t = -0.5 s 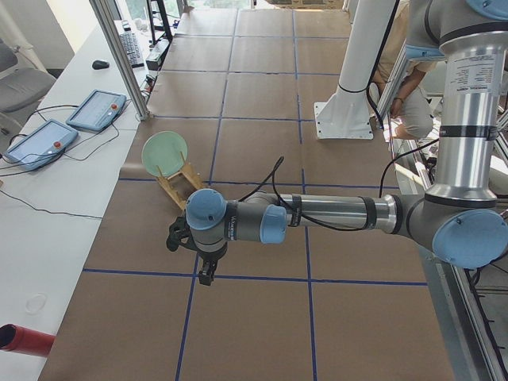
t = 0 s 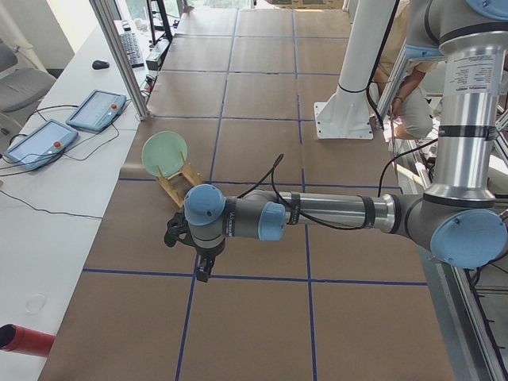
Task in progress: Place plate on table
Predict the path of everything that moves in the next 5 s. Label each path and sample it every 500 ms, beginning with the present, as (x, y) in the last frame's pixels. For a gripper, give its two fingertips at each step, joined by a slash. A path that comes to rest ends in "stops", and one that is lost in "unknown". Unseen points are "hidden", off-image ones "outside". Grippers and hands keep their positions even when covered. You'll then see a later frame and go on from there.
light green plate: (164, 153) (164, 153) (164, 153) (164, 153) (164, 153) (164, 152) (163, 150) (162, 148) (167, 136) (181, 123) (196, 113)
black robot gripper: (202, 281)/(204, 275) (171, 242)/(175, 236) (141, 203)/(145, 197) (148, 178)/(153, 173) (161, 156)/(166, 152) (165, 147)/(170, 144) (165, 143)/(169, 141) (166, 140)/(169, 138) (170, 124)/(173, 123) (180, 107)/(182, 105) (191, 95)/(193, 92)

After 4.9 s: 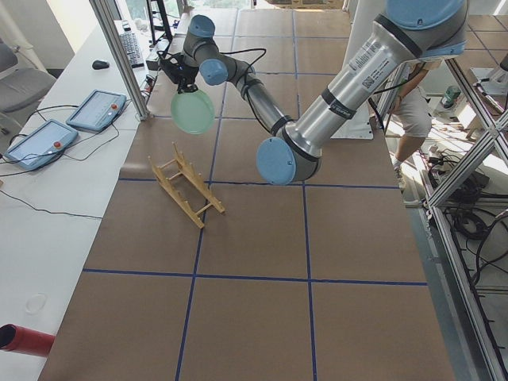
light green plate: (193, 111) (216, 123) (238, 135) (260, 146) stops
black robot gripper: (188, 93)/(190, 90) (209, 108)/(211, 105) (230, 123)/(232, 120) (250, 136)/(251, 134) (248, 130)/(243, 125) (212, 121)/(212, 115) (168, 159)/(167, 152) (179, 210)/(179, 202) (199, 262)/(199, 254) (214, 303)/(216, 295) (214, 304)/(216, 296)

